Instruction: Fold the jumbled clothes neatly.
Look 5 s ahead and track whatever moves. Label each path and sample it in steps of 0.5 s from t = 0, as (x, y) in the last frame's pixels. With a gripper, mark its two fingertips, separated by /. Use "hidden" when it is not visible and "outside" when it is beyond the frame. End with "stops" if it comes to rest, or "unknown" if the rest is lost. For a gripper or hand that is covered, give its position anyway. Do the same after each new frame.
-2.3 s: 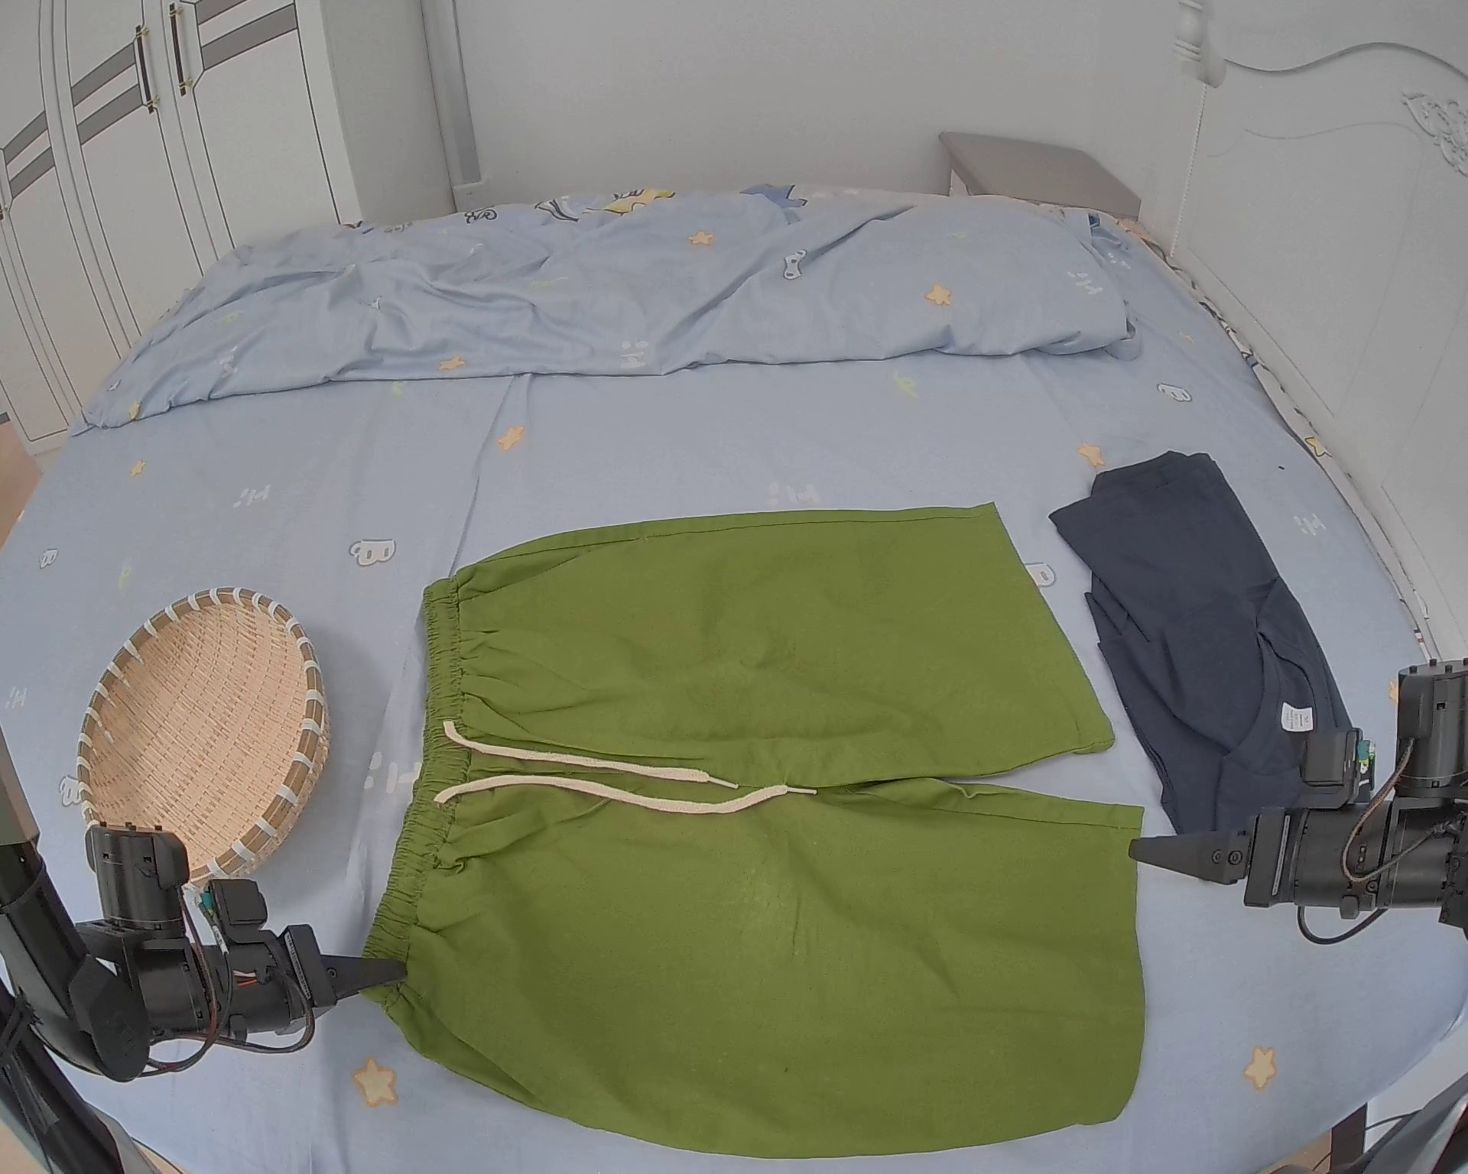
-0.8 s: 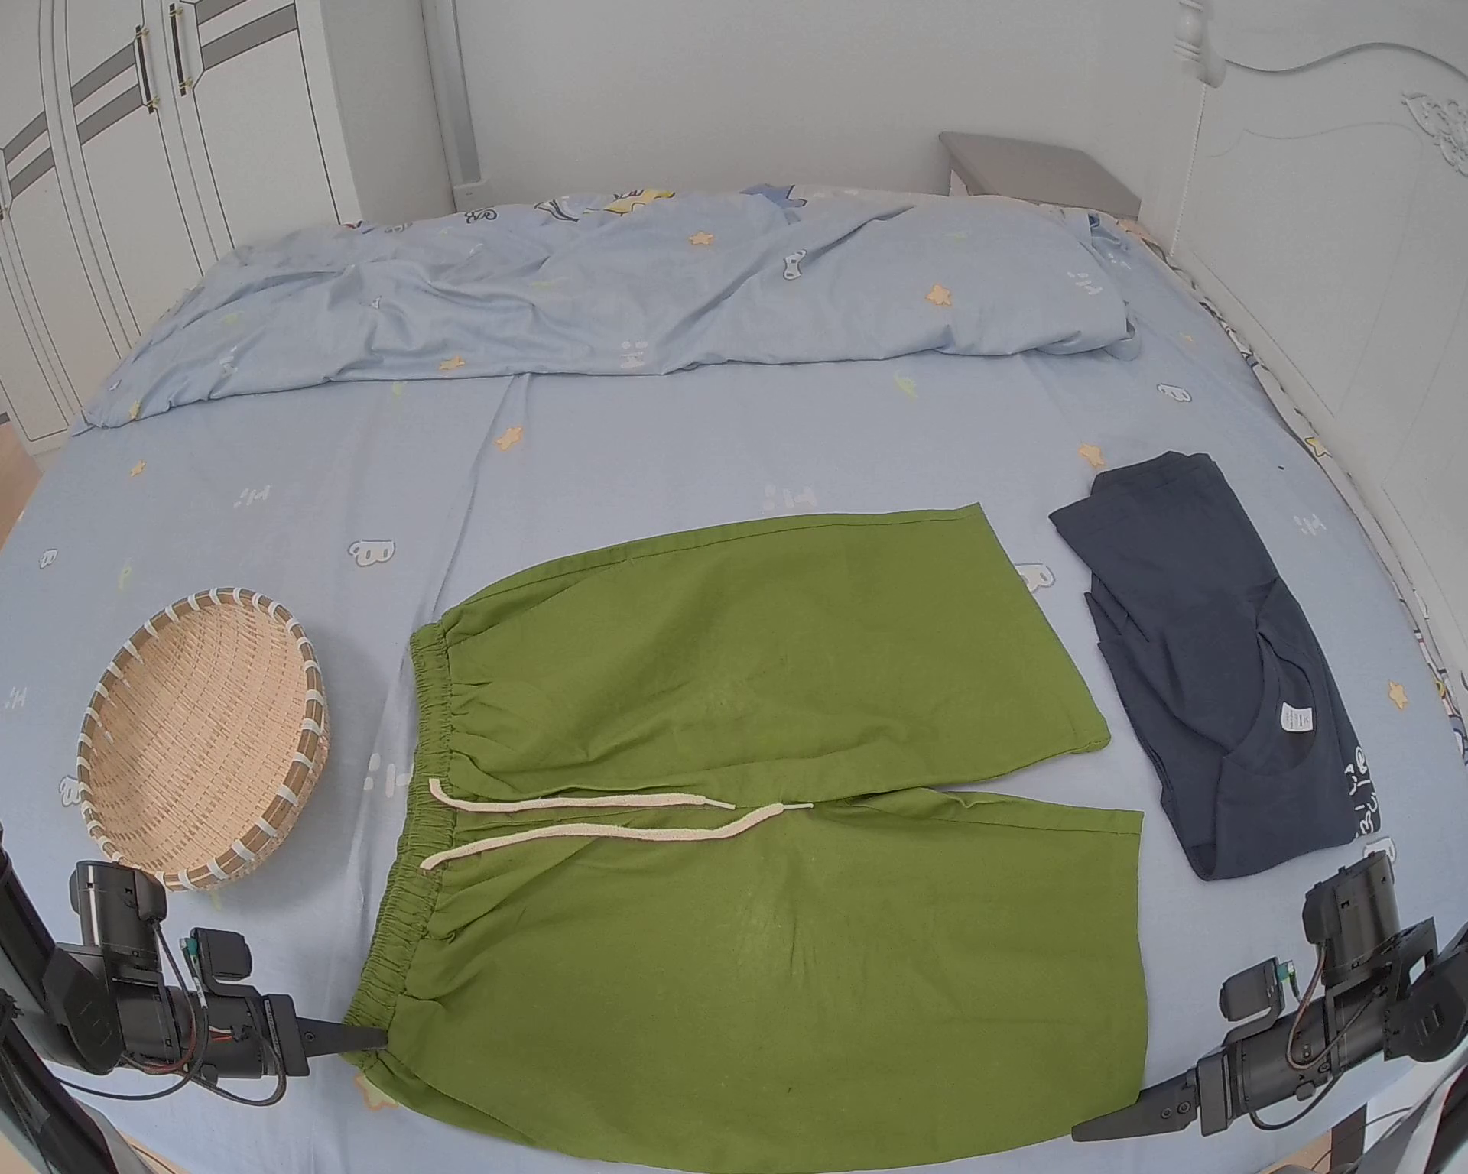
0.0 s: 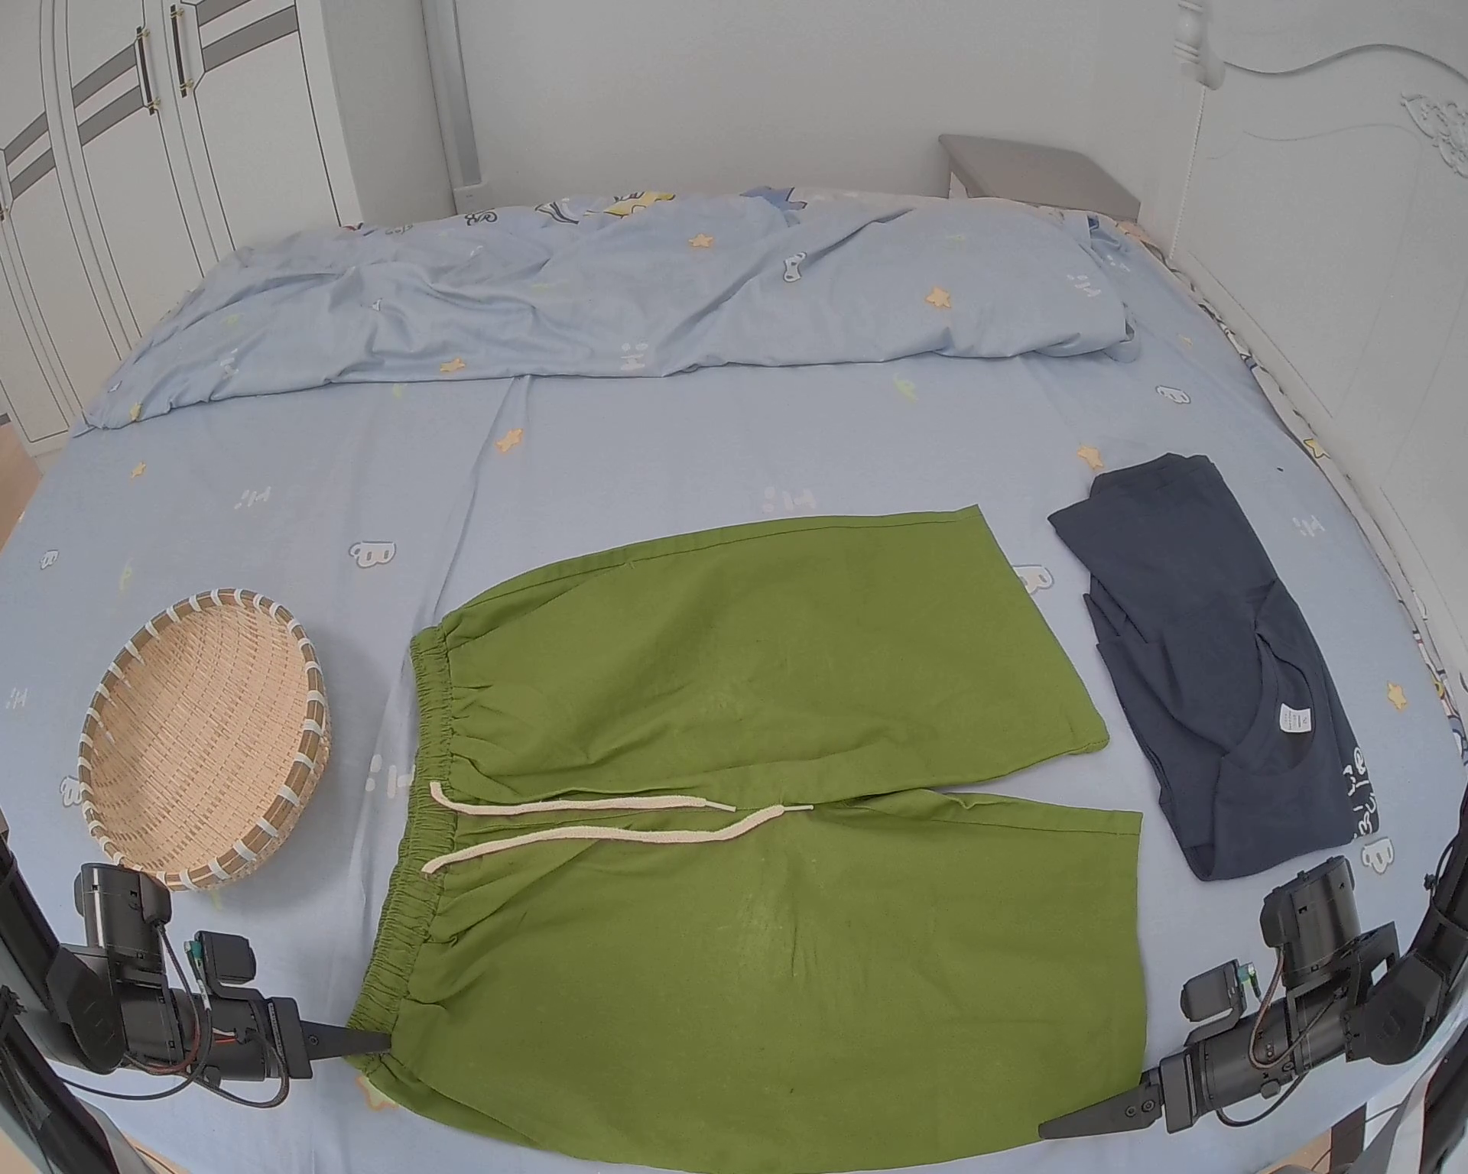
green drawstring shorts: (759, 855) (759, 855) (759, 880) (762, 826) (766, 772) (766, 727) (755, 715) (745, 707) stops
robot's left gripper: (374, 1038)/(380, 1038) (372, 1038)/(378, 1037) (359, 1081)/(364, 1078) (329, 1093)/(334, 1090) (279, 907)/(284, 900) (299, 720)/(304, 710) (317, 694)/(322, 683) (329, 689)/(334, 679) (341, 682)/(346, 673) (339, 704)/(367, 651) (350, 709)/(397, 622)
robot's right gripper: (1034, 1132)/(1082, 1102) (1068, 1131)/(1075, 1128) (1107, 1158)/(1111, 1157) (1119, 1144)/(1123, 1141) (1149, 896)/(1153, 896) (1141, 588)/(1145, 592) (1073, 506)/(1077, 511) (1036, 500)/(1041, 505) (1015, 541)/(1020, 545) (998, 544)/(1021, 564) (975, 528)/(1030, 576)

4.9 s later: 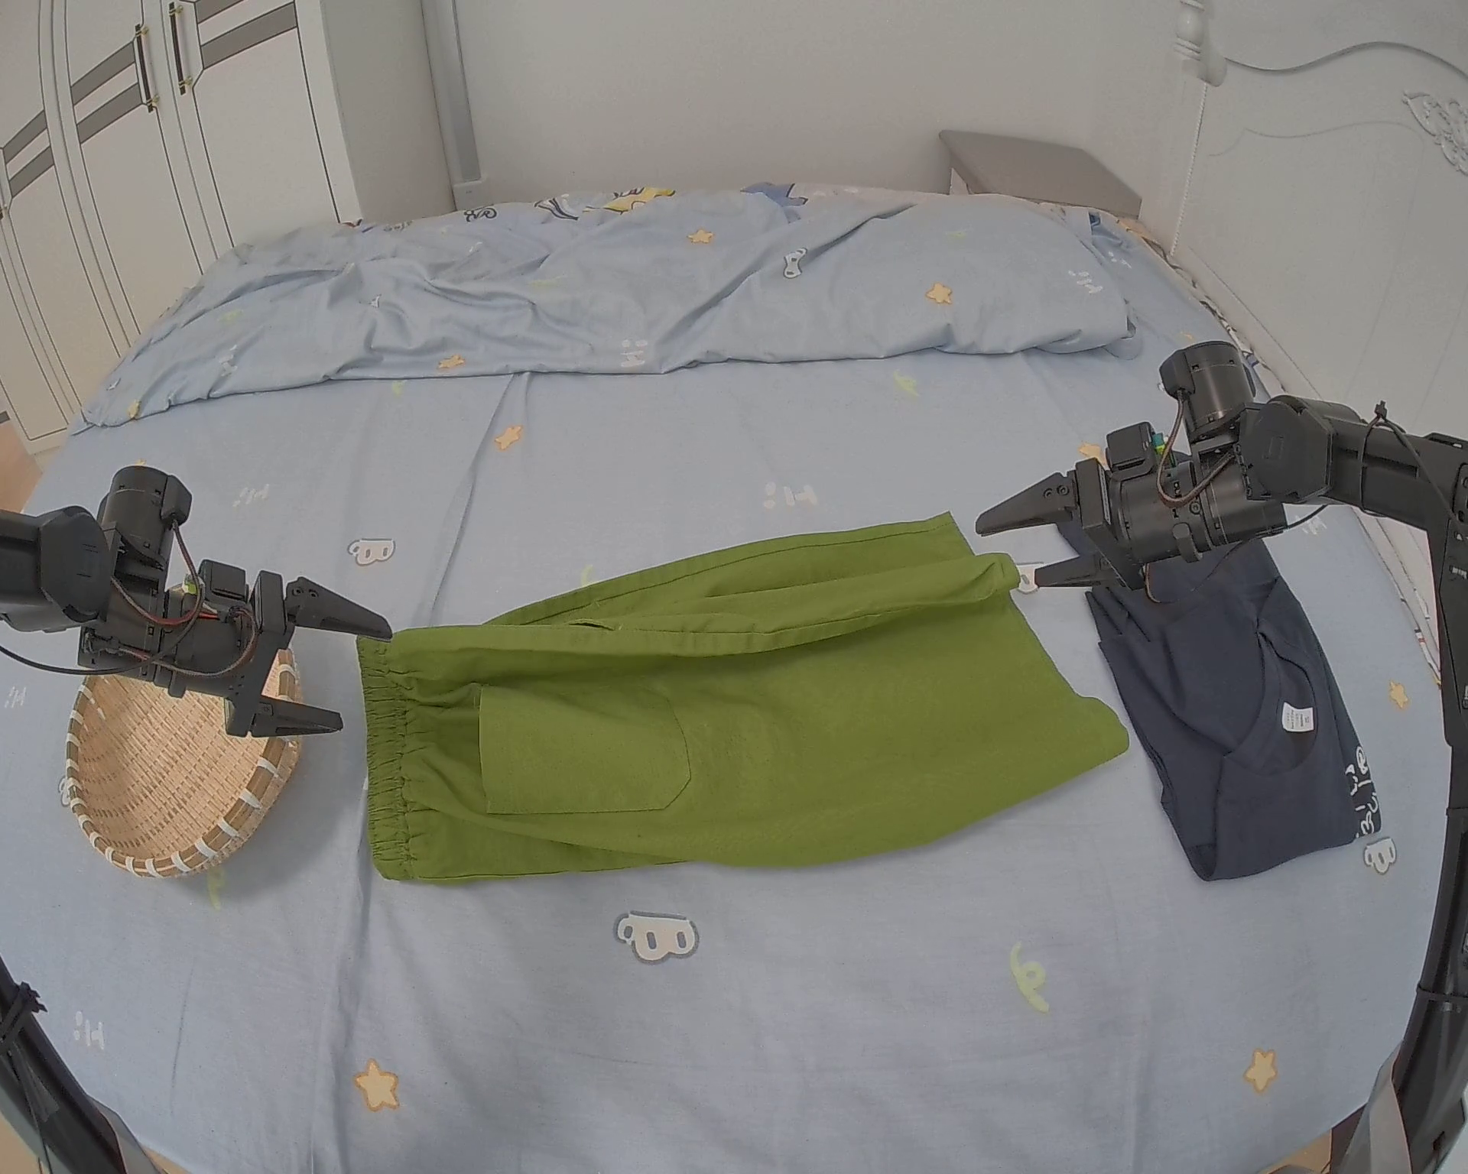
robot's left gripper: (337, 711)/(382, 626) (414, 699)/(468, 614) (523, 626)/(588, 551) (518, 603)/(575, 523) (497, 605)/(557, 519) (421, 711)/(478, 625) (362, 783)/(414, 718) (378, 803)/(434, 749) (397, 799)/(452, 750) (422, 778)/(444, 752) (428, 766)/(436, 756)
robot's right gripper: (976, 529)/(1031, 578) (994, 555)/(1049, 606) (1052, 577)/(1096, 630) (1083, 542)/(1121, 599) (1080, 542)/(1119, 599) (1079, 544)/(1116, 600) (1058, 571)/(1095, 622) (1055, 576)/(1092, 627) (1055, 576)/(1093, 627) (1057, 576)/(1095, 627) (1043, 609)/(1088, 652)

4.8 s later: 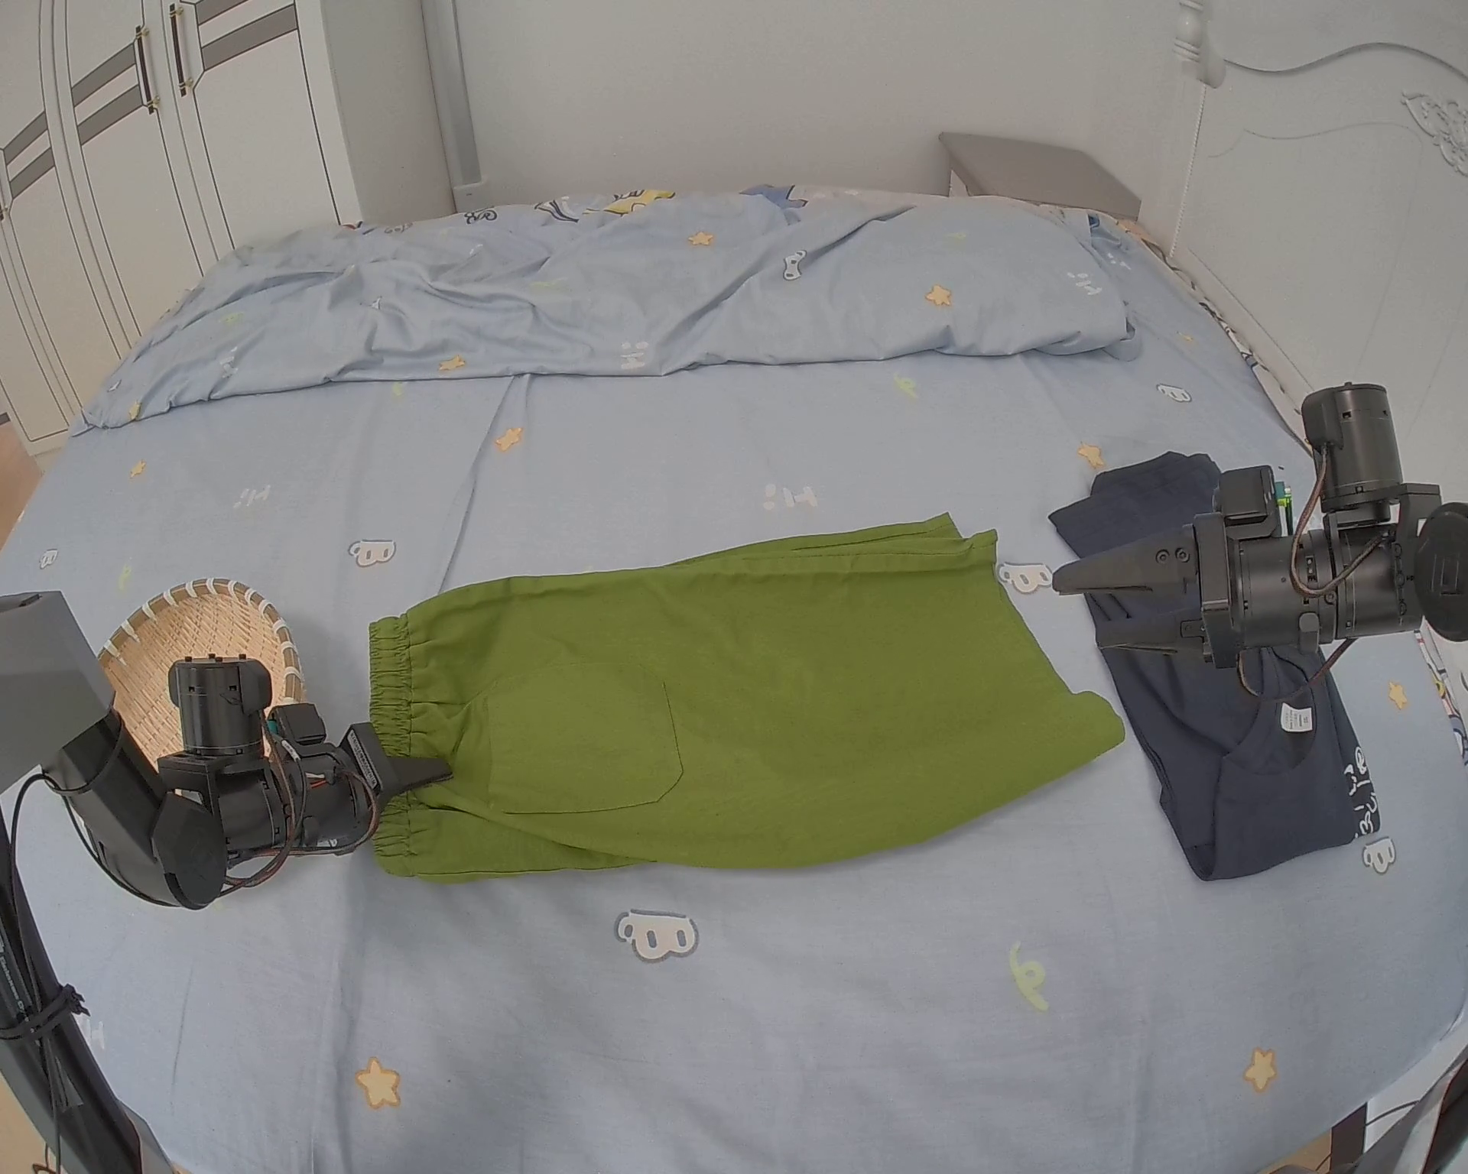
green drawstring shorts: (736, 709) (735, 706) (734, 704) (734, 707) (734, 709) (736, 723) (735, 797) (726, 913) (700, 960) (662, 994) (592, 979)
robot's left gripper: (429, 772)/(437, 762) (424, 755)/(432, 745) (424, 751)/(432, 741) (426, 753)/(434, 742) (426, 753)/(434, 742) (427, 764)/(435, 754) (400, 836)/(410, 826) (367, 945)/(377, 940) (354, 1003)/(364, 1000) (298, 977)/(309, 975) (209, 884)/(220, 884)
robot's right gripper: (1050, 584)/(1091, 634) (1043, 648)/(1090, 687) (1025, 698)/(1074, 739) (999, 716)/(1044, 756) (1027, 740)/(1038, 752) (1036, 746)/(1040, 751) (1081, 814)/(1084, 818) (1101, 1012)/(1105, 1013) (1092, 1067)/(1115, 1064) (1135, 851)/(1150, 880) (1177, 707)/(1176, 751)

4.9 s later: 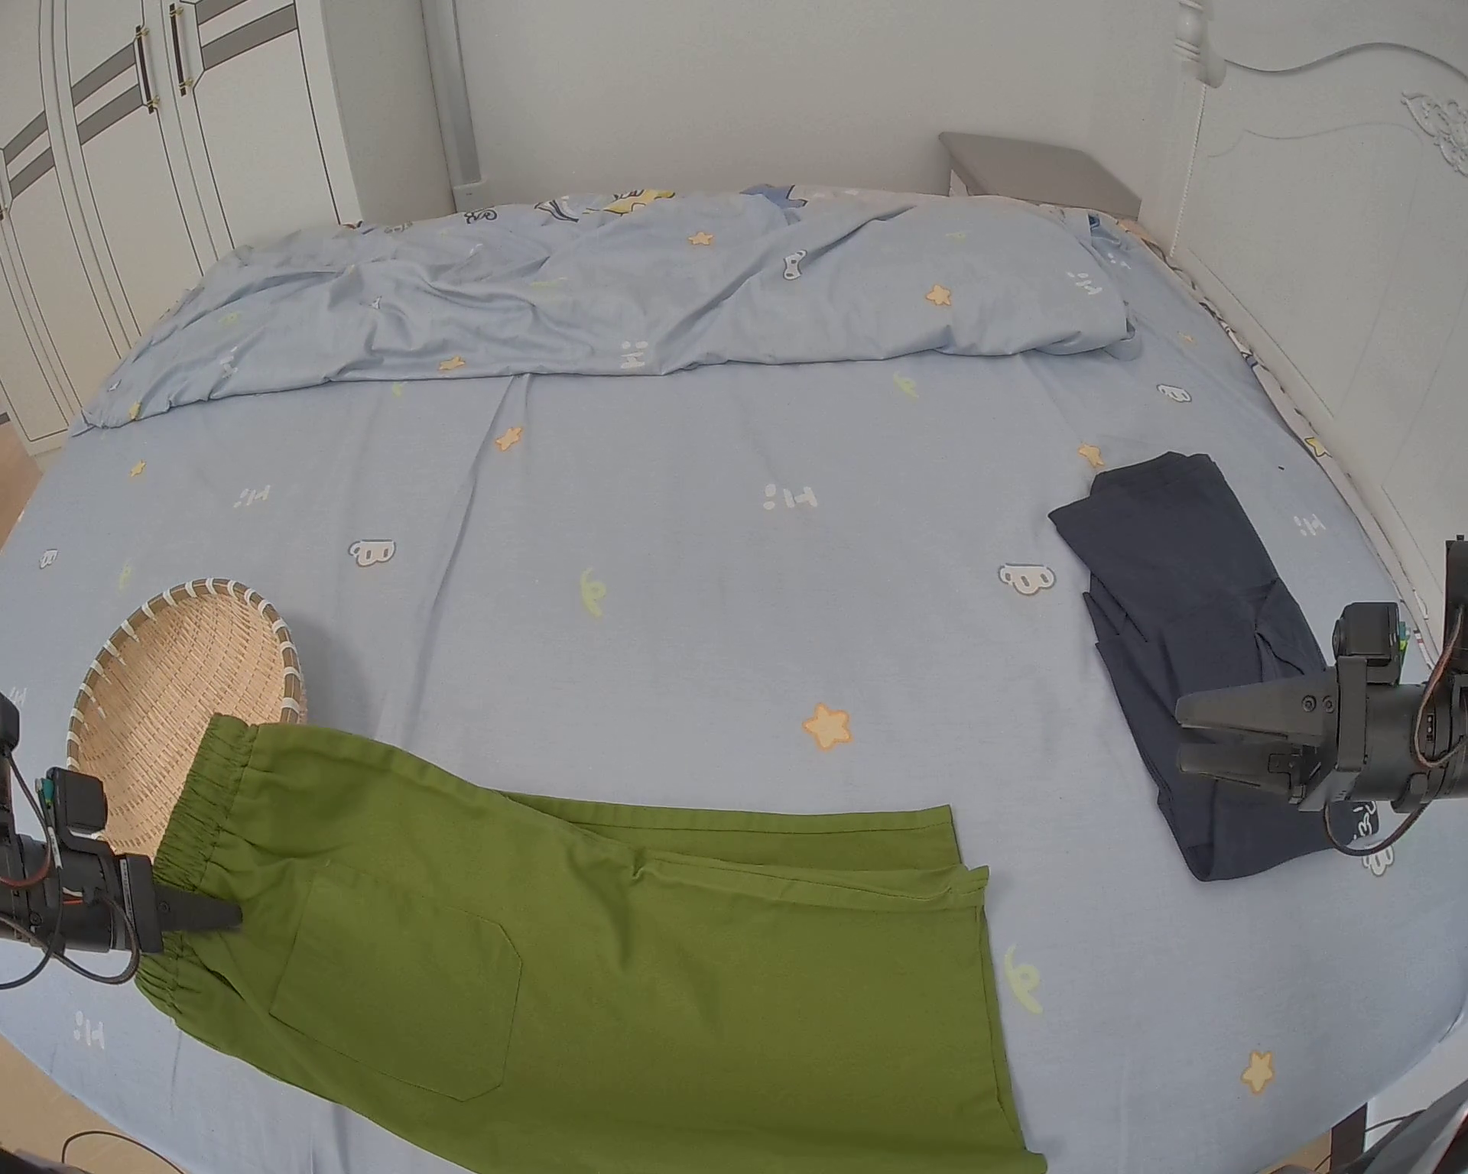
green drawstring shorts: (596, 981) (576, 968) (610, 958) (674, 956) (762, 980) (795, 1001) (802, 1008) (803, 1009) (803, 1009) (803, 1009) (748, 984)
robot's left gripper: (219, 903)/(230, 903) (217, 871)/(228, 873) (307, 868)/(321, 878) (521, 879)/(545, 893) (767, 949)/(798, 964) (866, 1018)/(925, 1049) (888, 996)/(1075, 1050) (584, 932)/(711, 924) (569, 979)/(672, 974) (643, 1020)/(749, 1018) (707, 1034)/(759, 1033)
robot's right gripper: (1175, 713)/(1174, 756) (1181, 704)/(1179, 747) (1180, 706)/(1179, 749) (1177, 710)/(1177, 753) (1174, 713)/(1175, 756) (1169, 717)/(1172, 760) (1159, 729)/(1162, 771) (1031, 934)/(1045, 925) (933, 1077)/(985, 1036) (949, 1011)/(1004, 992) (964, 980)/(1018, 972)

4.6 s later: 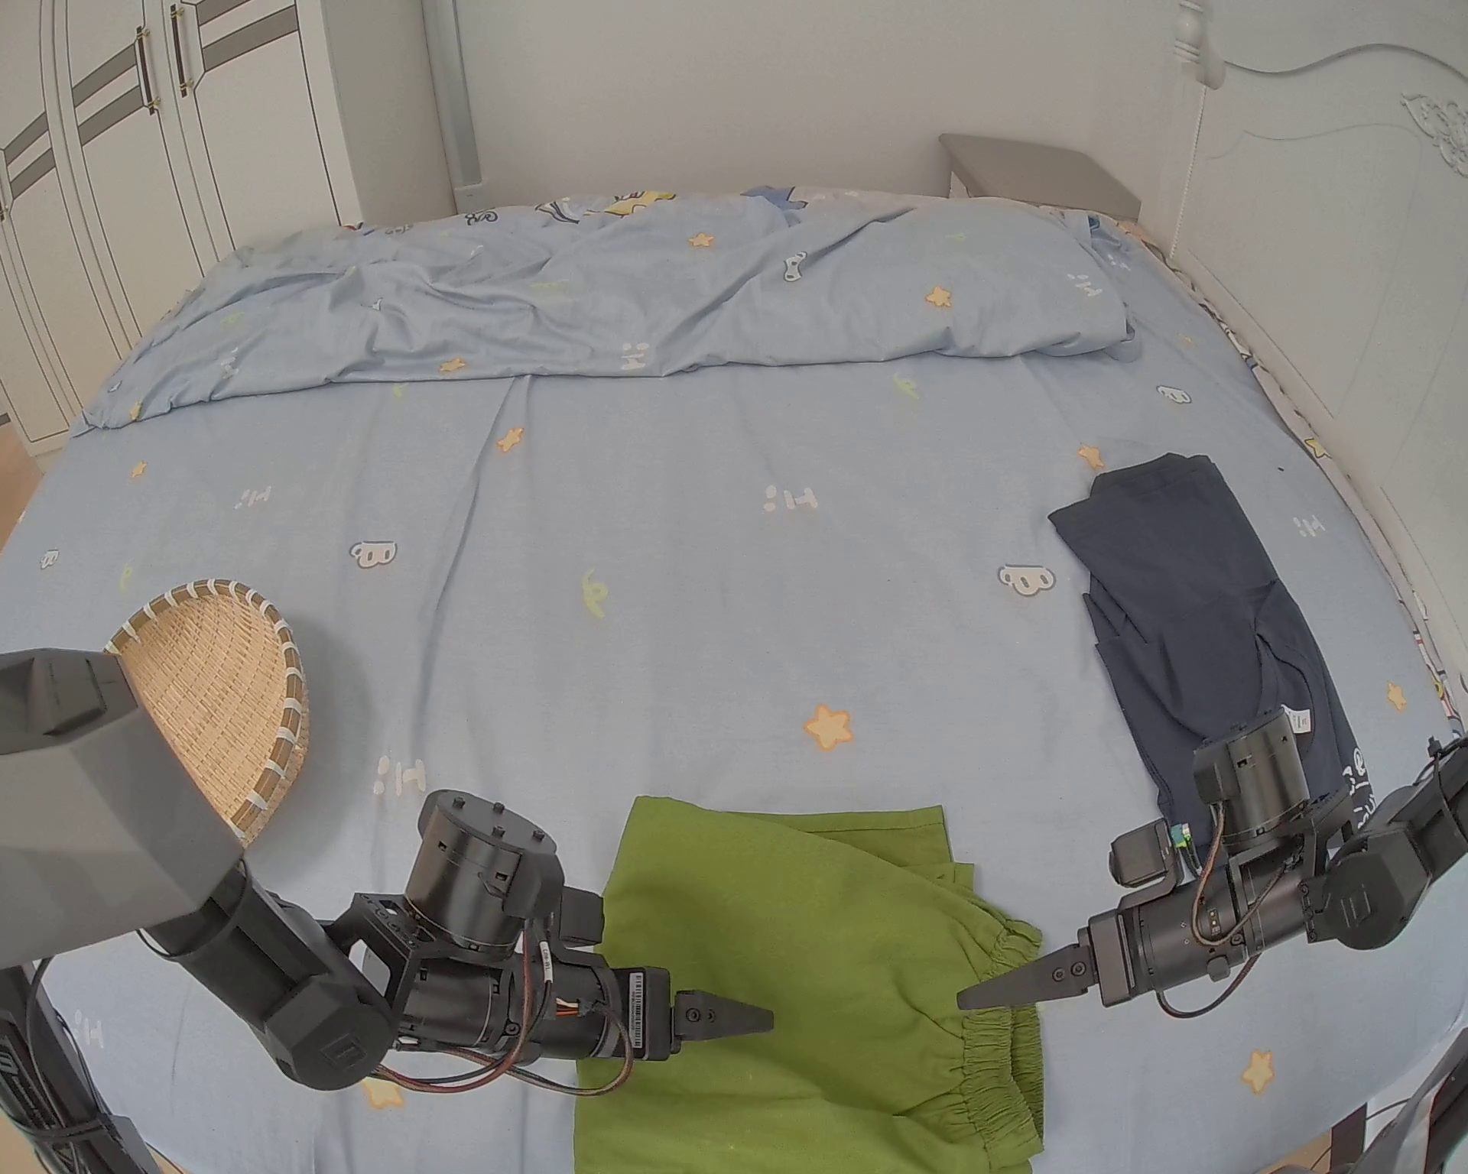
green drawstring shorts: (803, 1009) (734, 977) (665, 946) (611, 919) (567, 895) (520, 853) (461, 740) (402, 627) (373, 630) (373, 742) (363, 751)
round wicker basket: (186, 727) (186, 727) (186, 727) (205, 731) (236, 738) (268, 745) (304, 755) (339, 764) (360, 770) stops
robot's left gripper: (657, 1018)/(762, 1017) (723, 1033)/(740, 1032) (634, 995)/(649, 991) (545, 819)/(558, 811) (491, 830)/(505, 824) (499, 836)/(514, 831) (543, 814)/(559, 814) (467, 631)/(481, 629) (307, 557)/(317, 548) (284, 734)/(293, 724) (265, 757)/(304, 716)
robot's right gripper: (954, 1000)/(1009, 985) (965, 979)/(1018, 971) (997, 886)/(1046, 897) (1058, 778)/(1099, 804) (1071, 768)/(1110, 793) (1075, 765)/(1113, 789) (1077, 765)/(1114, 789) (1081, 758)/(1118, 783) (1081, 757)/(1118, 783) (1060, 789)/(1098, 808) (1056, 795)/(1094, 811)

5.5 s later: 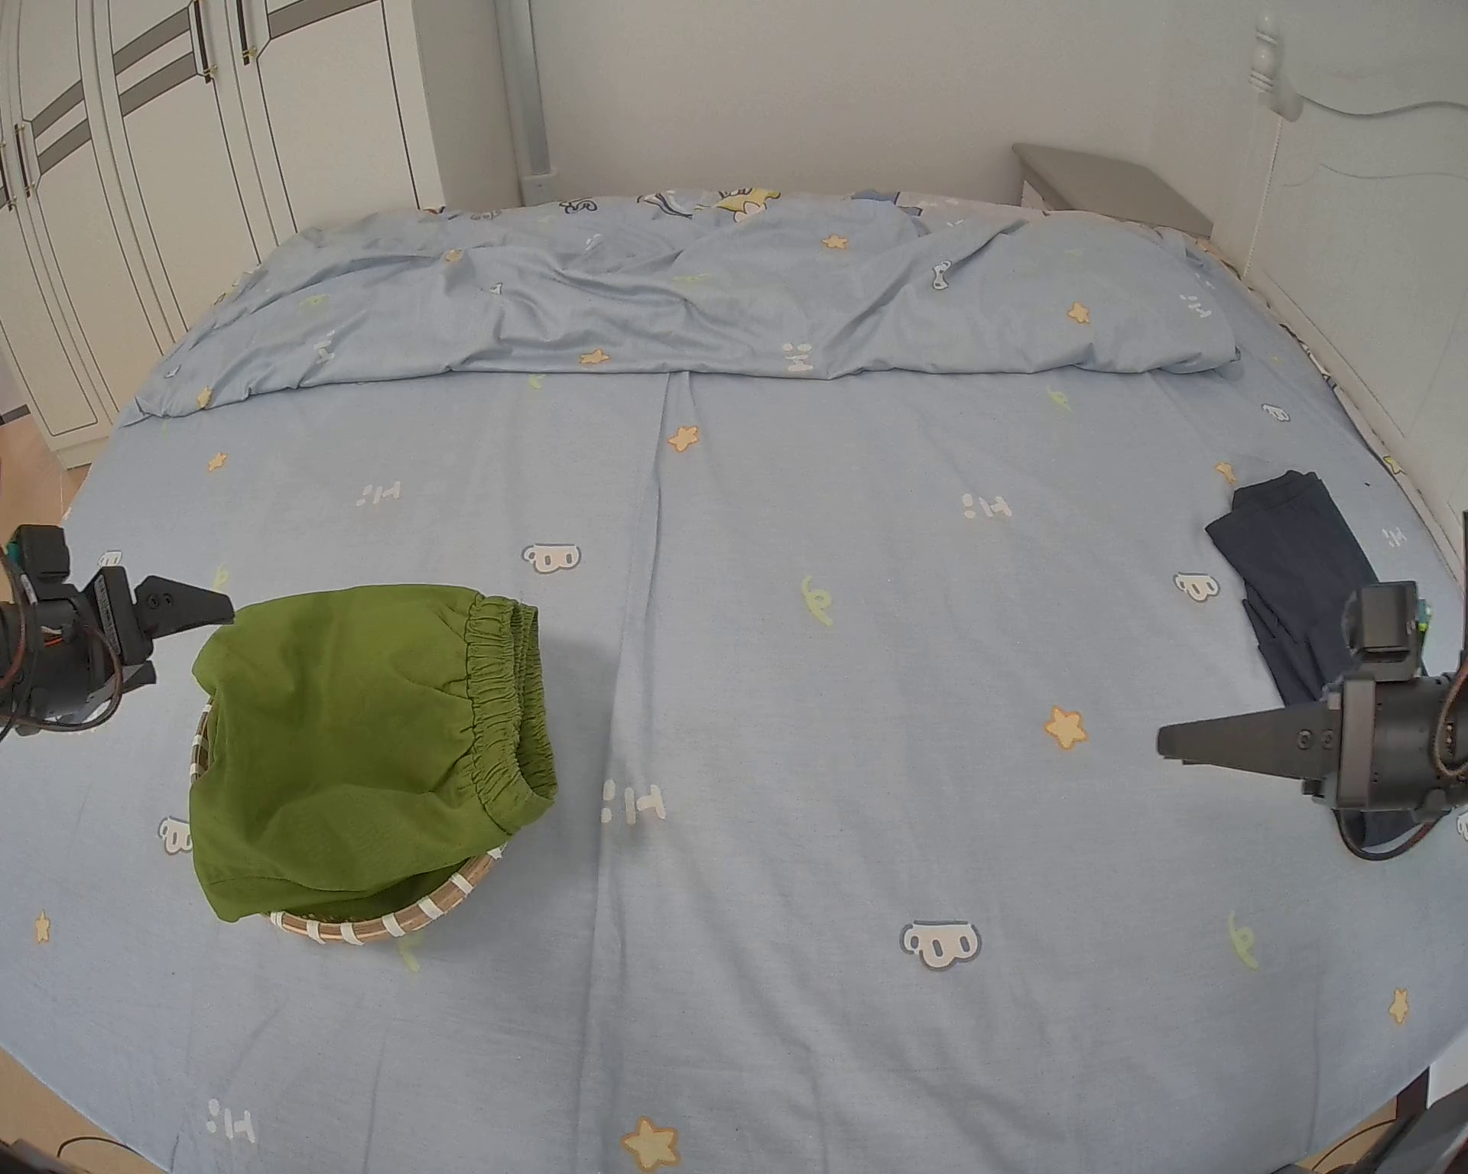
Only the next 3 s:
robot's left gripper: (147, 659)/(220, 599) (19, 732)/(91, 704) (58, 973)/(137, 1006) (69, 984)/(172, 1043) stops
robot's right gripper: (1157, 744)/(1177, 747) (1365, 950)/(1351, 855) (1405, 1100)/(1411, 968) (1382, 997)/(1440, 936) (1390, 975)/(1463, 927) (1390, 974)/outside (1382, 983)/(1459, 927)

